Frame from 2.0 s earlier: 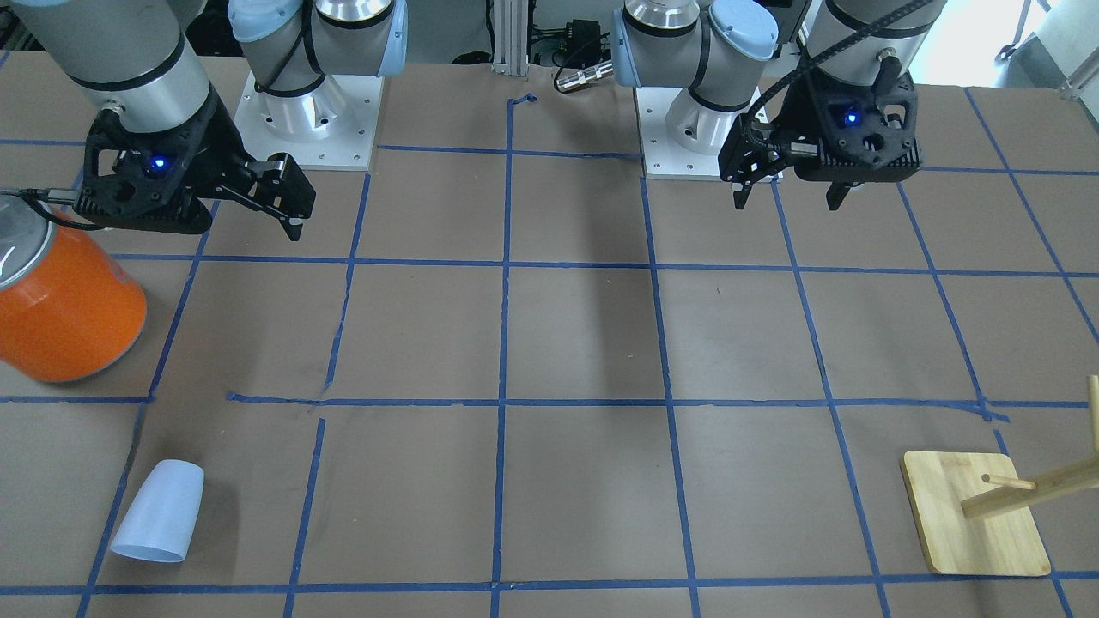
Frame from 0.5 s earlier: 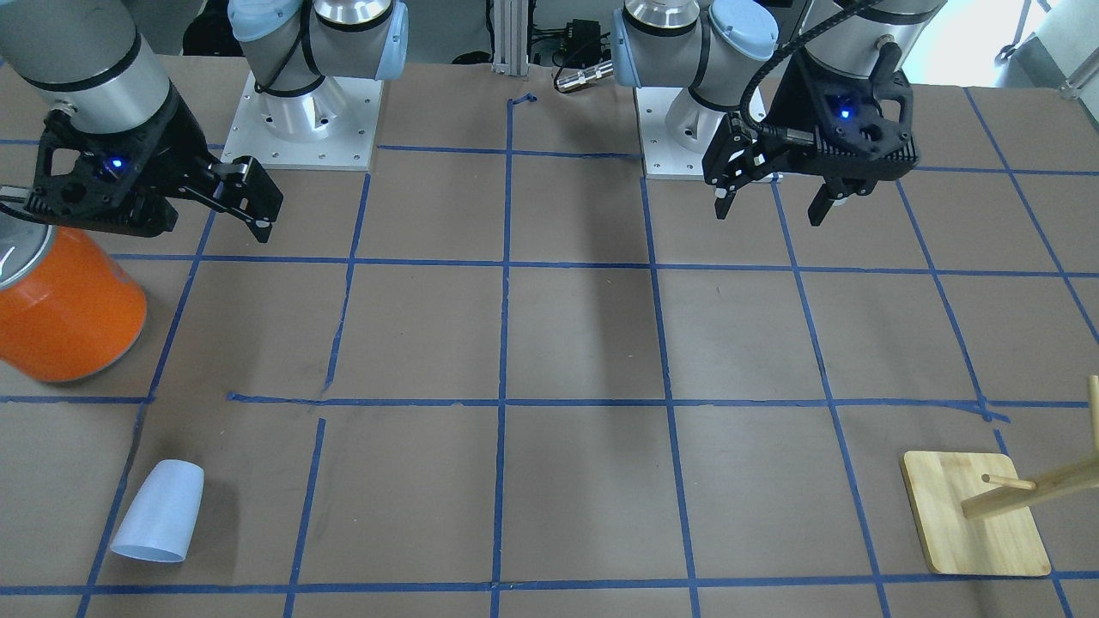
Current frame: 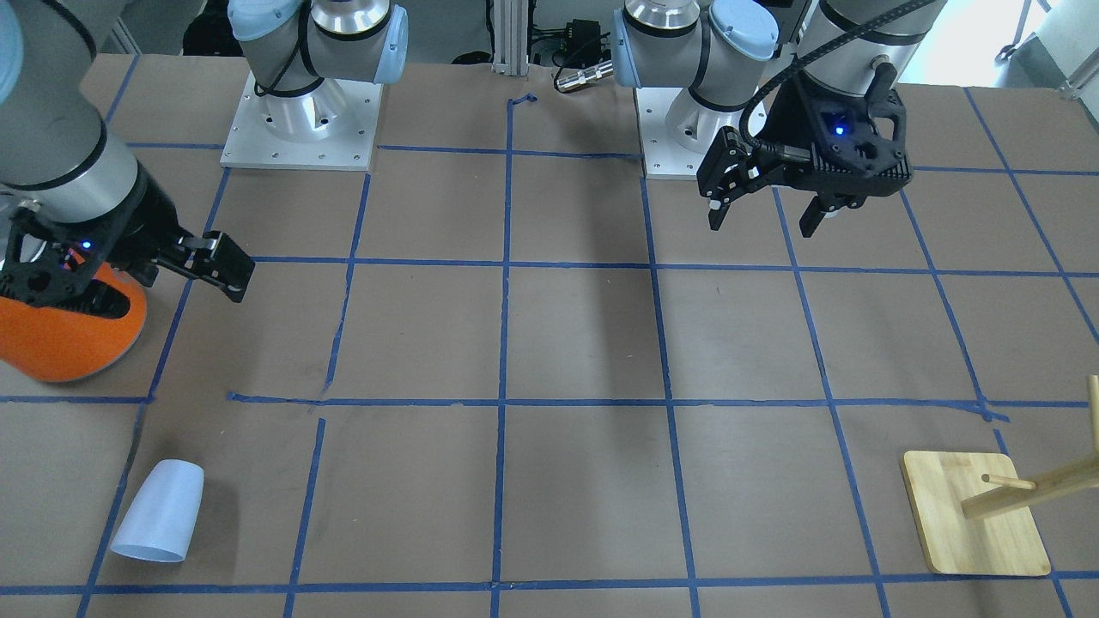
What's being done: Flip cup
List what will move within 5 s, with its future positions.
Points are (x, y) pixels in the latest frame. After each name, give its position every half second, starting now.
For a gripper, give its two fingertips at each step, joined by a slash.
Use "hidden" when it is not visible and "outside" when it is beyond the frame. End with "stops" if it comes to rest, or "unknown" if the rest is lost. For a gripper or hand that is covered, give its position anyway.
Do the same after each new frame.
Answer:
light blue cup: (160, 512) (160, 512) (160, 512) (159, 512) (156, 512) (211, 515) (301, 520) (389, 518) (471, 490) (553, 462) (561, 451)
robot's right gripper: (240, 293)/(158, 278) (188, 394)/(115, 370) (181, 470)/(112, 447) (198, 499)/(132, 480) (199, 519)/(132, 503) (179, 536)/(121, 522) (241, 536)/(175, 534) (433, 488)/(374, 517) (533, 446)/(503, 490) (562, 446)/(562, 494) (568, 434)/(580, 478)

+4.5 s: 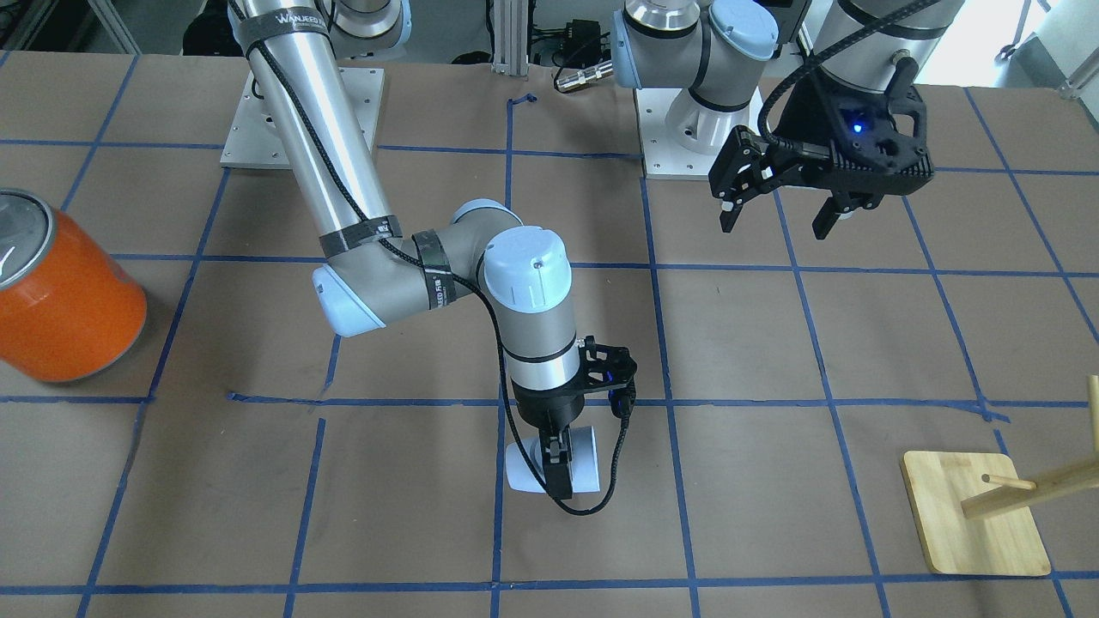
light blue cup: (553, 462) (561, 451) (568, 441) (575, 435) (579, 434) (579, 432) (579, 431) (579, 431) (579, 431) (611, 448) (650, 469)
robot's left gripper: (812, 234)/(727, 229) (810, 238)/(726, 232) (809, 240)/(725, 234) (808, 242)/(724, 237) (808, 245)/(724, 239) (763, 296)/(688, 286) (709, 381)/(646, 372) (664, 430)/(610, 421) (616, 434)/(574, 428) (577, 431)/(562, 430) (579, 437)/(576, 437)
robot's right gripper: (562, 446)/(562, 494) (568, 434)/(580, 478) (572, 418)/(583, 463) (576, 413)/(586, 460) (576, 405)/(581, 462) (528, 401)/(508, 464) (483, 420)/(415, 464) (407, 352)/(327, 371) (297, 318)/(211, 325) (261, 302)/(172, 305) (275, 269)/(187, 271)

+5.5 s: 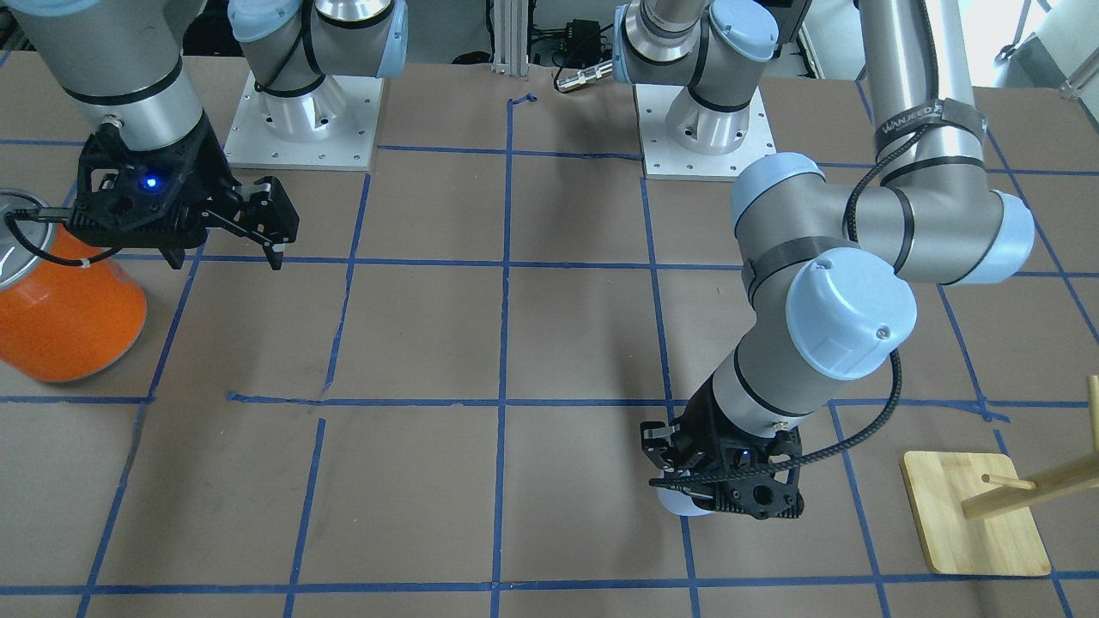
light blue cup: (685, 488) hidden hidden hidden hidden (786, 493) stops
robot's left gripper: (666, 473)/(662, 473) (729, 511)/(725, 510) (752, 506)/(748, 505) (754, 495)/(750, 494) (760, 493)/(752, 491) (787, 480)/(730, 467) (808, 394)/(727, 378) (778, 268)/(693, 256) (733, 240)/(645, 230) (744, 239)/(653, 231) (750, 239)/(662, 238)
robot's right gripper: (276, 264)/(186, 263) (278, 265)/(187, 265) (276, 249)/(185, 248) (276, 236)/(184, 235) (278, 231)/(187, 230) (279, 231)/(188, 230) stops

